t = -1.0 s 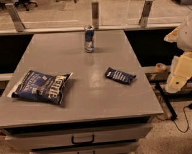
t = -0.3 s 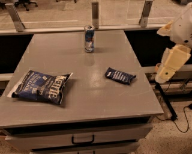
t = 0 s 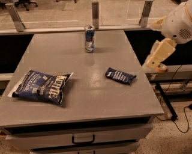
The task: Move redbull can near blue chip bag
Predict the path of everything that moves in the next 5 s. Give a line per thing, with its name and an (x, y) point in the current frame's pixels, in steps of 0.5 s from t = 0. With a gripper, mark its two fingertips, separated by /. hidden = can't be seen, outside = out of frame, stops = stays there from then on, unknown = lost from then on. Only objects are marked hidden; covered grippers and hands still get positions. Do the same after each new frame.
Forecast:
blue and silver Red Bull can: (89, 39) (89, 39) (89, 39) (89, 39) (89, 39) (89, 39) (89, 39) (90, 38) (91, 37) (85, 35) (84, 37)
robot gripper: (145, 69)/(150, 26) (124, 60)/(135, 25) (113, 55)/(126, 24) (107, 53)/(120, 22) (101, 51)/(115, 21) (92, 47)/(105, 20) (85, 43)/(99, 21) (85, 40)/(95, 24) (84, 37)/(90, 27) (79, 36)/(85, 24) (78, 38)/(84, 26)

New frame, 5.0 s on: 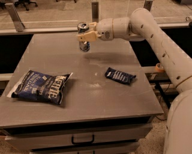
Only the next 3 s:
blue and silver Red Bull can: (84, 37) (75, 45) (66, 53) (61, 58) (60, 61) stops
robot gripper: (78, 38)/(84, 26) (67, 46)/(74, 34) (59, 54)/(65, 41) (53, 59)/(60, 46) (52, 64)/(59, 49) (58, 67)/(64, 46) (69, 72)/(75, 37)

